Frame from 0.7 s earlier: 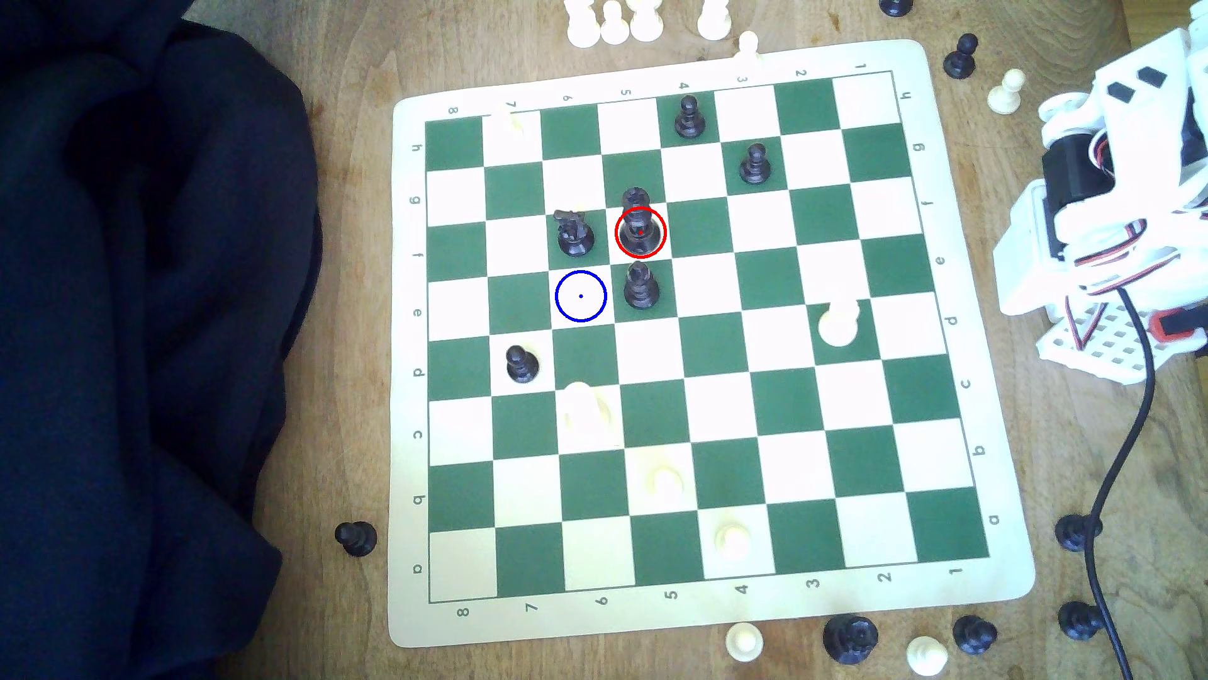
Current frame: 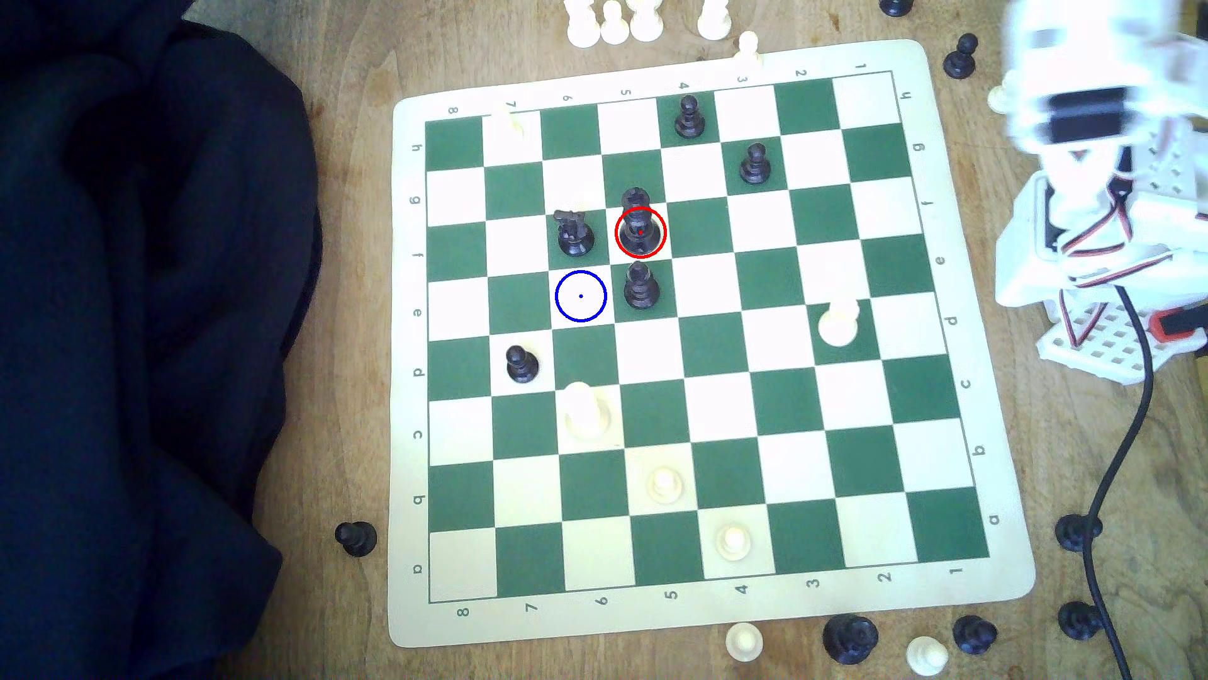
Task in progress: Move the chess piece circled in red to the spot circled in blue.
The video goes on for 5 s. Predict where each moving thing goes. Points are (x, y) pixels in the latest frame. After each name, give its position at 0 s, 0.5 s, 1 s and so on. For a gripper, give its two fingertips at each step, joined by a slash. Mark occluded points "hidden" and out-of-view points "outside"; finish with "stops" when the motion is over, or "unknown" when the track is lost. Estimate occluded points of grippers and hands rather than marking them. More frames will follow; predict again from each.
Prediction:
black chess king: (638, 225) (638, 225) (638, 225) (638, 225) (638, 225) (638, 225) (638, 225) (625, 216) (604, 219) (576, 269) (578, 287)
gripper: outside (712, 62)/(712, 61) (684, 121)/(689, 101) (629, 151)/(636, 128) (611, 179)/(618, 157) (613, 208)/(620, 185) (616, 218)/(621, 202) (615, 206)/(619, 191) (578, 228)/(578, 211) (561, 274)/(562, 258) (552, 295)/(553, 279)

